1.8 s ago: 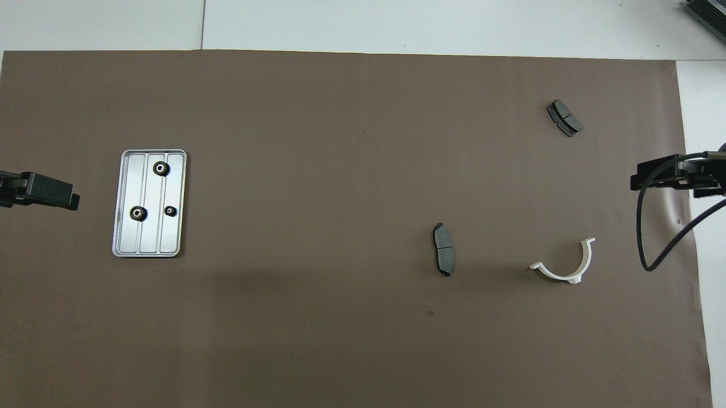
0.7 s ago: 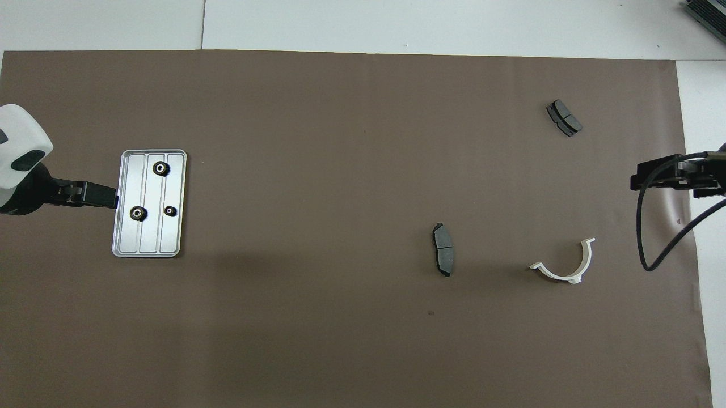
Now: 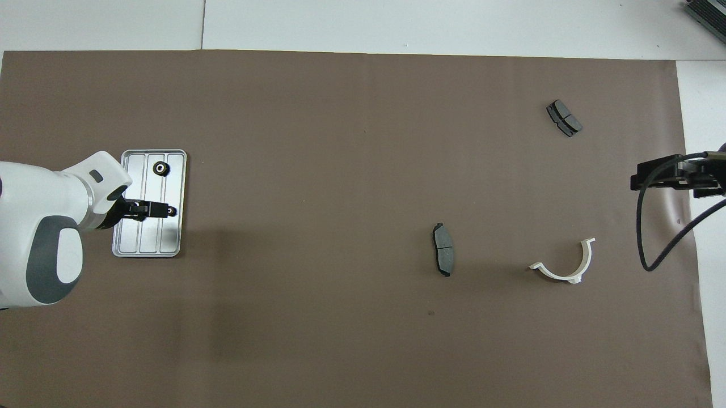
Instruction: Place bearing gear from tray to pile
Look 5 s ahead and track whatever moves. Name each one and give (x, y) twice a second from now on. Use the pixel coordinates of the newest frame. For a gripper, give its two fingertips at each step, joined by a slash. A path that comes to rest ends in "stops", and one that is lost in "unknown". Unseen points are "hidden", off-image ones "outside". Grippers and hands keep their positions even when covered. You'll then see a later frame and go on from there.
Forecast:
small black bearing gear: (170, 211) (170, 211) (170, 211) (170, 211) (170, 211) (170, 211) (171, 212) (196, 199) (260, 200) hidden hidden
robot's left gripper: (161, 209)/(118, 208) (179, 207)/(146, 206) (178, 206)/(150, 205) (177, 205)/(152, 205) (175, 205)/(153, 205) (171, 205)/(156, 205) (170, 209)/(160, 209) (169, 198)/(158, 198) (250, 203)/(239, 203) (329, 204)/(318, 205) (358, 202)/(348, 203)

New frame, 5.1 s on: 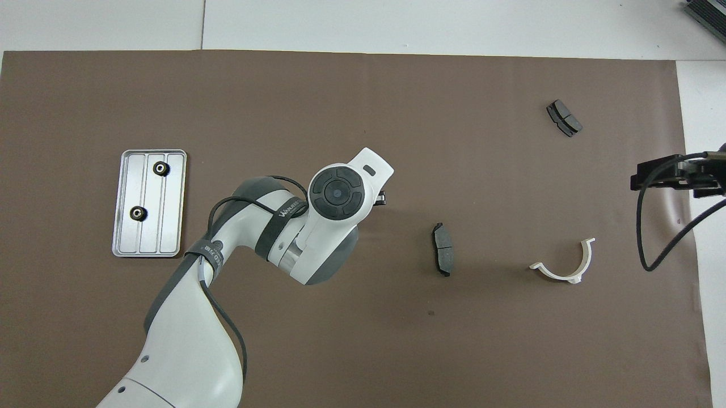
large black bearing gear: (138, 213) (138, 213) (138, 213) hidden (138, 213) (138, 213) (138, 213) (138, 213) (138, 213) (138, 211) (149, 198)
robot's left gripper: (358, 200)/(348, 201) (367, 196)/(333, 199) (319, 165)/(277, 171) (233, 160)/(189, 166) (171, 181)/(127, 184) (148, 202)/(107, 204) (151, 208)/(119, 210) (151, 211)/(126, 213) (145, 211)/(121, 213) (143, 208)/(126, 210) (147, 196)/(132, 196)
robot's right gripper: (698, 191)/(638, 184) (698, 191)/(638, 184) (696, 191)/(636, 184) (605, 179)/(549, 183) (449, 178)/(403, 181) (378, 200)/(338, 203) (377, 203)/(345, 206) (369, 209)/(348, 212) stops

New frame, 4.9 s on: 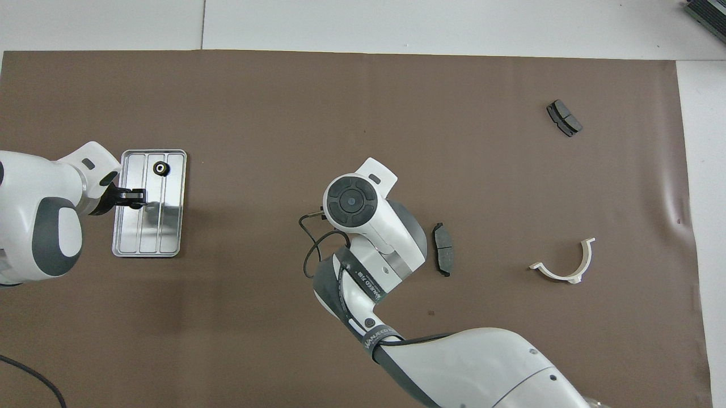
large black bearing gear: (136, 199) (201, 192) (264, 188) hidden hidden hidden (338, 209) (338, 209) (338, 209) (338, 209) hidden
robot's left gripper: (142, 198)/(127, 199) (202, 191)/(186, 192) (277, 189)/(262, 190) (335, 195)/(320, 196) (348, 202)/(330, 204) (337, 187)/(300, 191) (244, 157)/(201, 162) (181, 154)/(138, 154) (165, 155)/(123, 154) (170, 158)/(133, 158) (164, 159)/(132, 159)
robot's right gripper: (367, 208)/(349, 210) (367, 204)/(358, 205) (461, 158)/(452, 159) (526, 149)/(517, 151) (517, 147)/(509, 149) (522, 146)/(499, 149) (506, 146)/(463, 146) (445, 169)/(402, 167) (416, 181)/(373, 179) (384, 196)/(344, 194) (368, 199)/(328, 200)

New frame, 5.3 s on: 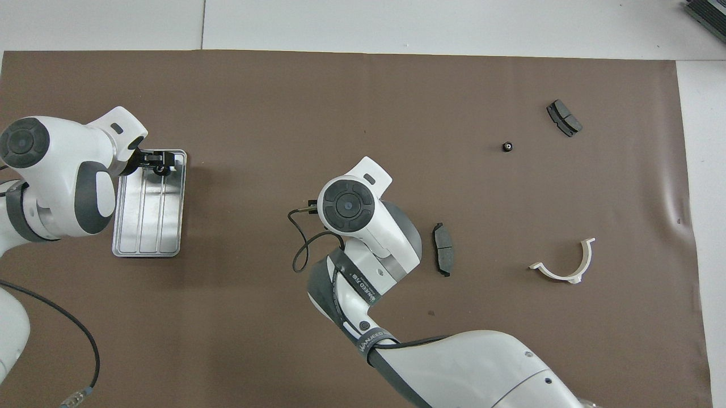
large black bearing gear: (161, 169) (161, 169) (160, 169) (158, 169) (170, 166) (225, 169) hidden hidden hidden (341, 210) (341, 210)
robot's left gripper: (168, 159)/(137, 159) (171, 164)/(141, 164) (167, 171)/(149, 171) (160, 171)/(147, 171) (167, 168)/(154, 168) (245, 174)/(231, 175) (320, 198)/(307, 198) (350, 212)/(334, 211) (350, 192)/(308, 192) (276, 182)/(230, 181) (200, 177)/(149, 174)
robot's right gripper: (366, 203)/(327, 206) (359, 207)/(327, 210) (353, 208)/(333, 210) (350, 208)/(336, 210) (367, 188)/(353, 188) (485, 151)/(469, 154) (555, 159)/(540, 163) (566, 166)/(552, 170) (570, 156)/(532, 165) (473, 174)/(430, 175) (390, 196)/(349, 195)

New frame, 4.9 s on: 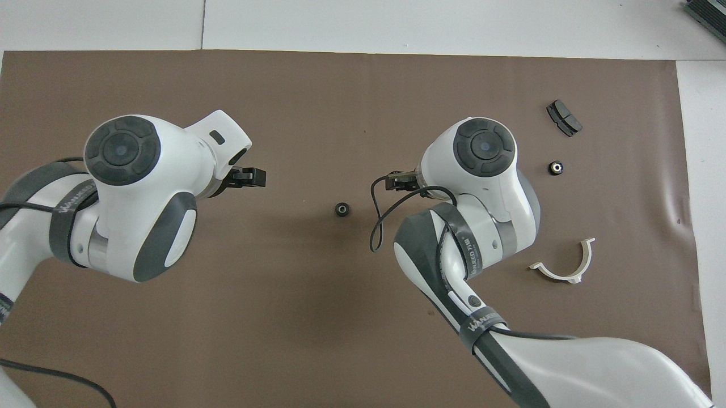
large black bearing gear: (341, 210) hidden hidden hidden hidden hidden hidden hidden hidden (528, 205) (528, 205)
robot's left gripper: (215, 178)/(165, 175) (141, 174)/(86, 168) (88, 168)/(26, 163) (88, 186)/(27, 181) stops
robot's right gripper: (405, 194)/(363, 193) (364, 200)/(326, 202) (364, 207)/(326, 212) (353, 206)/(338, 209) (366, 195)/(352, 197) (479, 167)/(463, 170) (543, 186)/(529, 190) (539, 201)/(525, 205) (544, 192)/(504, 195) (612, 161)/(563, 161) (715, 188)/(652, 181)

